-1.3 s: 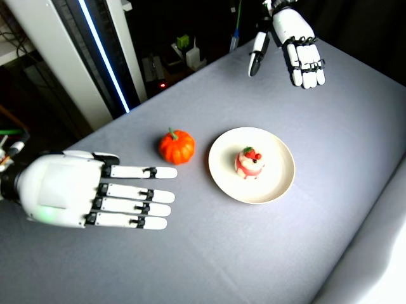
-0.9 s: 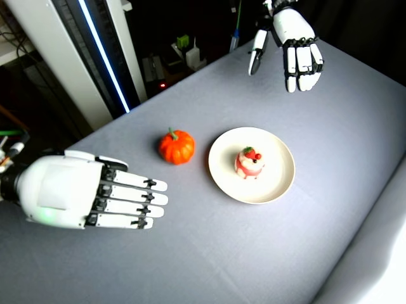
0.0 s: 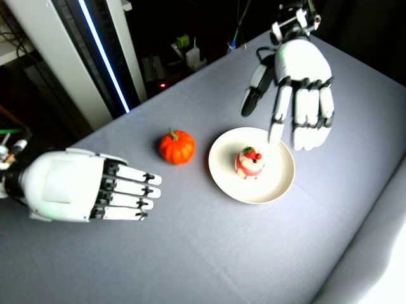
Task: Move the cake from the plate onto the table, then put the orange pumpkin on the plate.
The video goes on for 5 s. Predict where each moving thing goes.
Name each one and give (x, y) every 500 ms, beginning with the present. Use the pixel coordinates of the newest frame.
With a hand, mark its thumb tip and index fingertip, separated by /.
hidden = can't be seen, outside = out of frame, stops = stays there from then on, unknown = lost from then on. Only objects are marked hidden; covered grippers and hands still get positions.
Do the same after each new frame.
small strawberry cake: (249, 163) (249, 163) (247, 162) (247, 157) (257, 140) (271, 103) (264, 107) (258, 110) stops
left robot hand: (126, 163)/(160, 181) (130, 159)/(169, 177) (132, 154)/(175, 172) (134, 154)/(177, 171) (135, 156)/(176, 172) (136, 155)/(177, 168) (142, 147)/(183, 152) (150, 140)/(190, 139) (165, 139)/(194, 134) (180, 137)/(206, 134) (213, 133)/(239, 133)
right robot hand: (245, 115)/(273, 143) (245, 131)/(269, 167) (241, 144)/(254, 177) (245, 144)/(256, 171) (254, 128)/(266, 152) (266, 90)/(283, 114) (253, 87)/(281, 109) (246, 82)/(284, 99) (256, 68)/(304, 70) (259, 62)/(311, 58) (258, 61)/(310, 56)

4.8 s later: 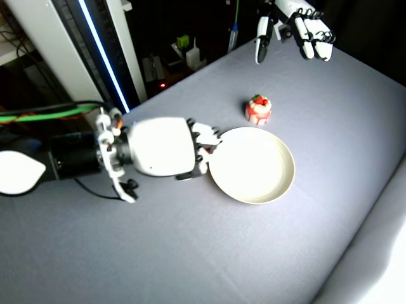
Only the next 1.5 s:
left robot hand: (189, 136)/(217, 136) (249, 129)/(271, 130) (255, 133)/(284, 131) (236, 123)/(278, 110)
right robot hand: (259, 62)/(310, 58) (257, 60)/(310, 53) (257, 61)/(313, 53) (256, 57)/(320, 39)

